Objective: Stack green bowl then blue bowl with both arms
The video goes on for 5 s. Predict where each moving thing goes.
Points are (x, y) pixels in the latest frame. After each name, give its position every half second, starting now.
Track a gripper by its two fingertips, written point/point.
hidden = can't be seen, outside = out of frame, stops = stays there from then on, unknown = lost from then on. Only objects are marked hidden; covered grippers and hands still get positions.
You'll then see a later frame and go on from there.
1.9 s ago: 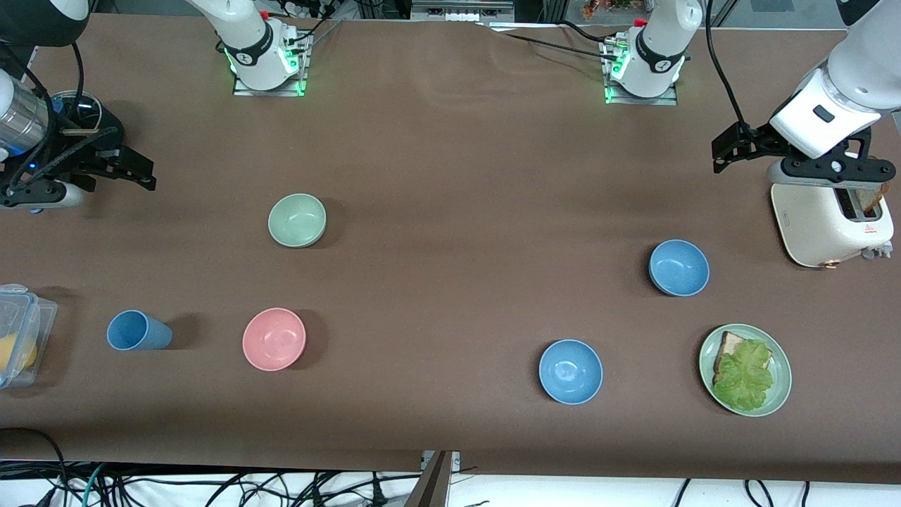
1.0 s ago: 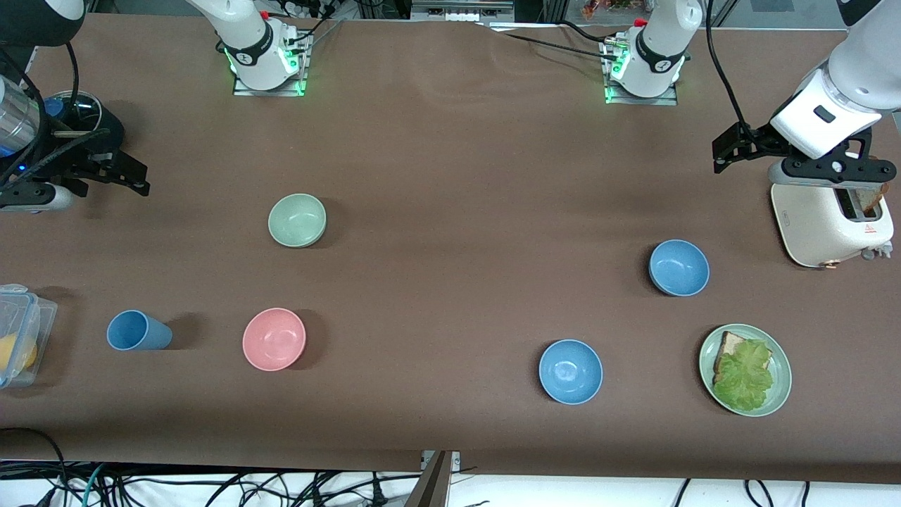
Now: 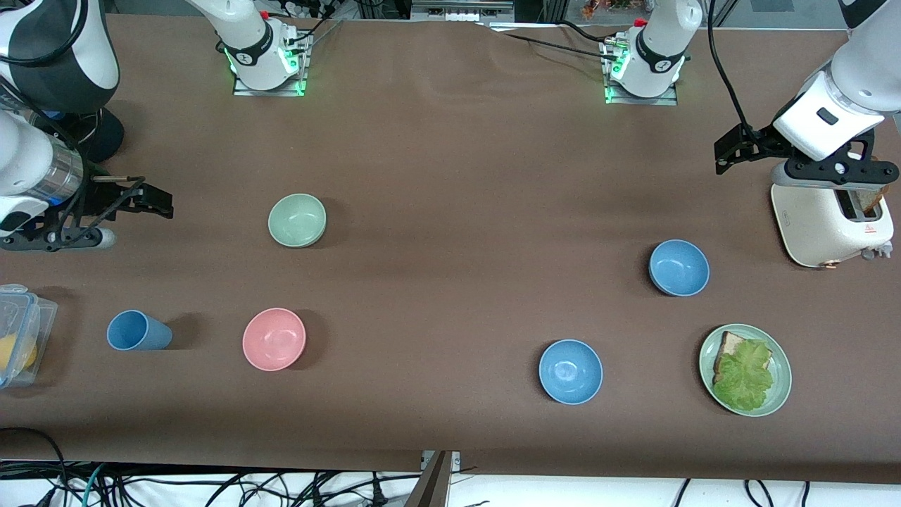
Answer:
green bowl: (297, 220) (297, 220) (297, 220) (297, 220) (297, 220) (311, 219) (395, 239) (479, 245) stops
robot's left gripper: (719, 169)/(776, 172) (719, 169)/(776, 173) (719, 169)/(776, 173) (720, 169)/(776, 173) (721, 170)/(778, 173) (721, 170)/(778, 173) (721, 170)/(778, 173) (722, 170)/(778, 173) (718, 171)/(774, 175) (711, 184)/(765, 187) (712, 212)/(760, 212)
robot's right gripper: (117, 215)/(169, 213) (165, 221)/(211, 216) (218, 228)/(257, 223) (251, 217)/(286, 212) (267, 219)/(288, 216) (283, 220)/(285, 220) (366, 239)/(368, 239) (452, 241)/(454, 242) (443, 244)/(461, 248) (339, 268)/(380, 277) (217, 246)/(263, 251)

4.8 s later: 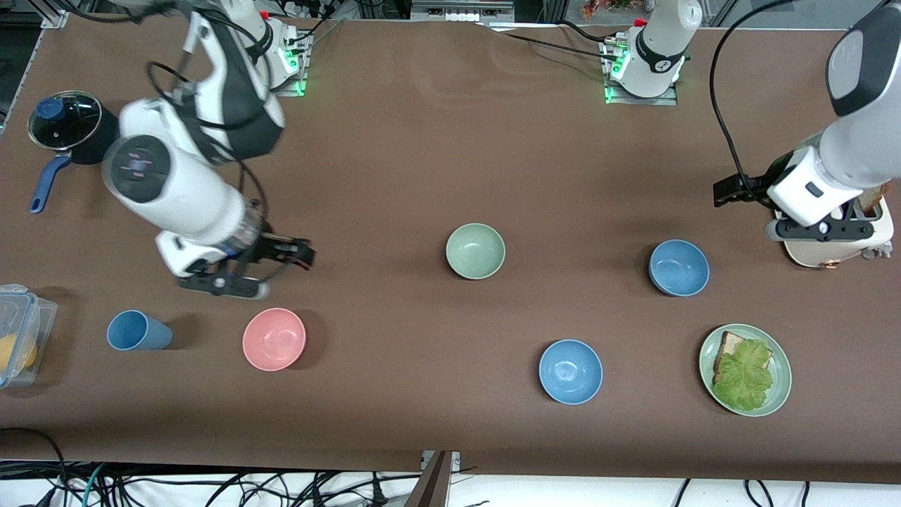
blue bowl: (679, 268) (679, 268) (679, 268) (679, 268) (677, 264) (627, 255) (523, 248) (485, 248) (476, 249) stops
robot's left gripper: (717, 201)/(768, 202) (699, 246)/(742, 248) (700, 270)/(737, 279) (693, 269)/(716, 278) (700, 275)/(702, 276) (662, 268)/(664, 269) (540, 252)/(542, 253) (505, 253)/(507, 254) (490, 250)/(513, 258) (555, 252)/(600, 259) (672, 219)/(728, 223)
robot's right gripper: (261, 258)/(306, 265) (159, 214)/(208, 218) (150, 205)/(199, 207) (143, 205)/(194, 206) (137, 207)/(189, 205) (136, 207)/(188, 204) (136, 207)/(188, 203) (142, 211)/(193, 206) stops

